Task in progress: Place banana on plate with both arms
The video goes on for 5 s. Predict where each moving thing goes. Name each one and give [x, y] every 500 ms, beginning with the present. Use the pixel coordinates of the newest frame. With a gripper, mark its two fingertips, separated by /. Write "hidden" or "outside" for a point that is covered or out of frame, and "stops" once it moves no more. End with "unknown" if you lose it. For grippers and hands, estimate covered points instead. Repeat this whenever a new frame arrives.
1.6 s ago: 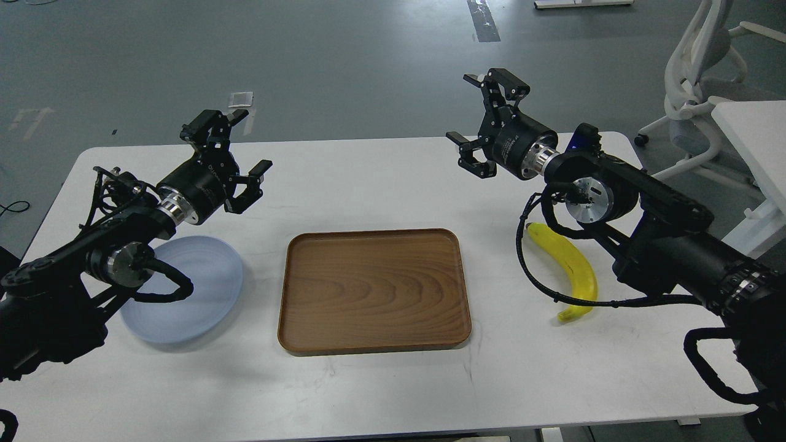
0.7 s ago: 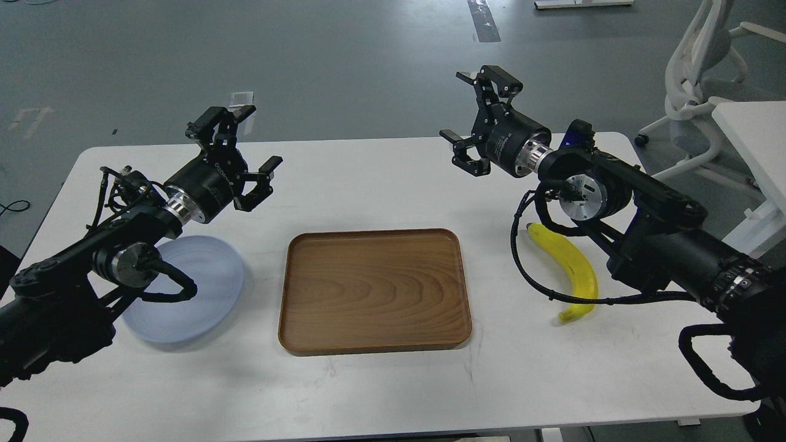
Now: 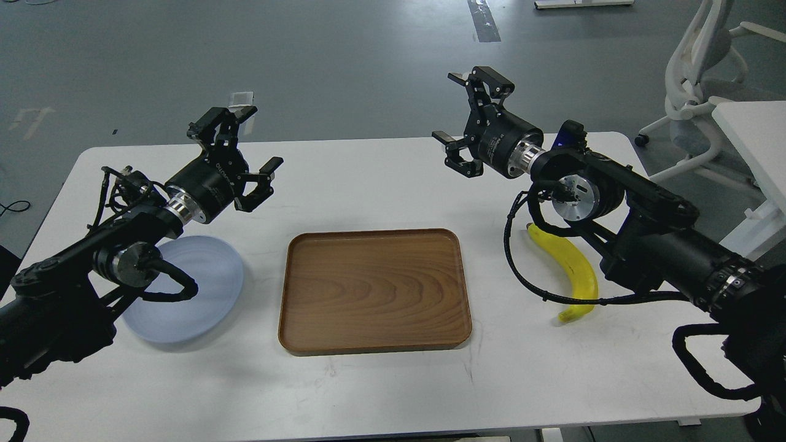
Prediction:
robot's left gripper: [249, 104]/[276, 151] [252, 104]/[280, 151] [252, 103]/[280, 149] [247, 99]/[273, 146] [268, 101]/[249, 126] [247, 143]/[215, 147] [204, 168]/[166, 161] [185, 208]/[146, 201] [161, 245]/[121, 240] [146, 278]/[108, 275] [142, 284]/[115, 283]
robot's right gripper: [452, 77]/[436, 130] [449, 73]/[432, 126] [445, 74]/[429, 128] [449, 75]/[432, 129] [448, 73]/[432, 127] [473, 69]/[455, 122] [506, 85]/[484, 135] [538, 96]/[514, 144] [548, 99]/[521, 147] stops

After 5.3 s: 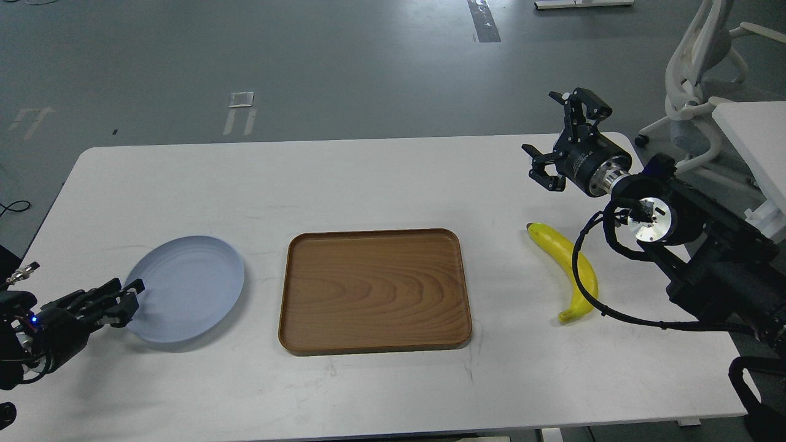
light blue plate: [183, 290] [213, 261] [282, 235] [383, 277] [378, 286] stops
yellow banana: [571, 268] [571, 268] [571, 268] [571, 268] [571, 268] [571, 268] [571, 268] [571, 268] [571, 268] [559, 259] [481, 231]
robot's left gripper: [132, 280]/[132, 280] [132, 266]/[132, 266] [228, 205]/[228, 205] [345, 239]/[345, 239] [343, 249]/[343, 249] [352, 249]/[321, 235] [311, 94]/[293, 122] [252, 21]/[276, 74] [226, 15]/[251, 68] [226, 19]/[250, 72] [230, 24]/[252, 77]
robot's right gripper: [553, 95]/[527, 143] [554, 95]/[528, 142] [558, 74]/[529, 123] [569, 23]/[539, 78] [576, 20]/[544, 75] [575, 20]/[544, 76] [579, 65]/[566, 117] [560, 222]/[595, 225] [547, 266]/[580, 259] [546, 259]/[551, 256] [452, 229]/[455, 224]

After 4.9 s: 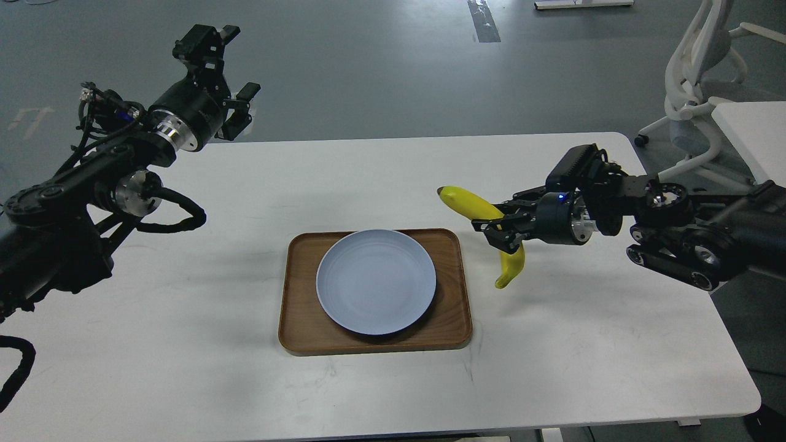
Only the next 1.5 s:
yellow banana: [493, 228] [429, 246] [404, 252] [395, 258]
robot's right gripper: [465, 227]/[468, 222] [399, 241]/[401, 235] [392, 254]/[396, 241] [384, 248]/[397, 219]

